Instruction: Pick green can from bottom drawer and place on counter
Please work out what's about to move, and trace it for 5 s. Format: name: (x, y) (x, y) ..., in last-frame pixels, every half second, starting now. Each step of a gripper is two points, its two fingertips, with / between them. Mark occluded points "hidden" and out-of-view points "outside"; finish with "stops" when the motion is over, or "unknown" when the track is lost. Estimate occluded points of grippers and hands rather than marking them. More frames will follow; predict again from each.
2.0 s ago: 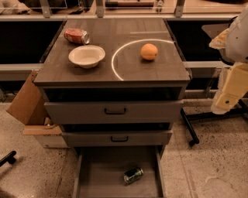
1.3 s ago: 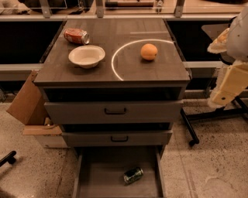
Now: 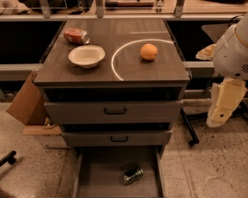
robot gripper with yellow fingers: (196, 57)/(212, 125) (191, 61)/(209, 129) (178, 78)/(196, 144) (170, 92)/(186, 154) (165, 101)/(181, 160) (159, 110)/(174, 167) (156, 114)/(172, 170) (150, 128)/(167, 179) (146, 135)/(163, 184) (143, 139)/(159, 187) (137, 140)/(154, 189)

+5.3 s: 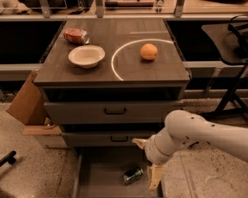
robot gripper with yellow fingers: (133, 140)/(152, 189) (132, 140)/(152, 188) (131, 138)/(152, 183) (131, 139)/(151, 180) (131, 140)/(150, 180) (132, 144)/(152, 183) (134, 148)/(151, 186) (135, 152)/(151, 189) (136, 154)/(150, 190) (134, 154)/(147, 189) (134, 156)/(146, 189)

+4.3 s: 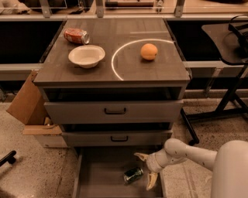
green can: (133, 175) (133, 175) (133, 175) (133, 175) (133, 175) (132, 177) (130, 178) (130, 177) (133, 172) (135, 167) (136, 165)
robot gripper with yellow fingers: (134, 154)/(148, 189) (134, 156)/(146, 189) (133, 158)/(145, 191) (133, 160)/(143, 191) (132, 163)/(140, 190) (130, 168)/(136, 187) (128, 171)/(132, 184) (128, 169)/(132, 183) (130, 165)/(136, 179) (133, 159)/(139, 174) (133, 157)/(139, 172)

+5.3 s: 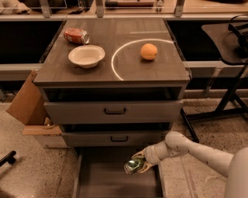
green can: (135, 165) (134, 164) (133, 161) (133, 158) (133, 157) (135, 146) (136, 142) (140, 136) (143, 129) (144, 120) (145, 106)
robot gripper with yellow fingers: (132, 157)/(139, 172) (131, 156)/(139, 172) (130, 152)/(138, 168) (129, 149)/(137, 165) (129, 147)/(137, 164) (130, 136)/(140, 153) (131, 132)/(141, 149) (134, 126)/(145, 144) (136, 118)/(148, 137) (137, 110)/(150, 130) (138, 95)/(151, 116)

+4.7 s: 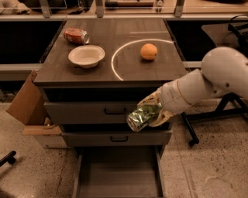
green can: (145, 116) (145, 101) (143, 89) (139, 78) (136, 69) (132, 63) (129, 61) (127, 61) (126, 60) (125, 59) (125, 58)
robot gripper with yellow fingers: (138, 105)/(150, 125) (138, 90)/(151, 112) (137, 77)/(148, 100) (134, 66)/(144, 90) (132, 57)/(139, 80) (129, 51)/(135, 73) (127, 50)/(131, 71) (125, 51)/(127, 72) (124, 50)/(126, 70) (124, 49)/(126, 68) (124, 44)/(126, 69)

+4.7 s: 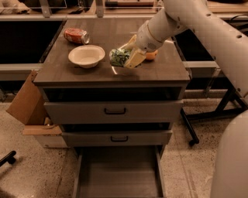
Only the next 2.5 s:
robot gripper with yellow fingers: (124, 48)/(126, 67) (125, 42)/(127, 70) (126, 36)/(128, 72) (128, 31)/(129, 73) (129, 24)/(130, 68) (133, 17)/(133, 64)

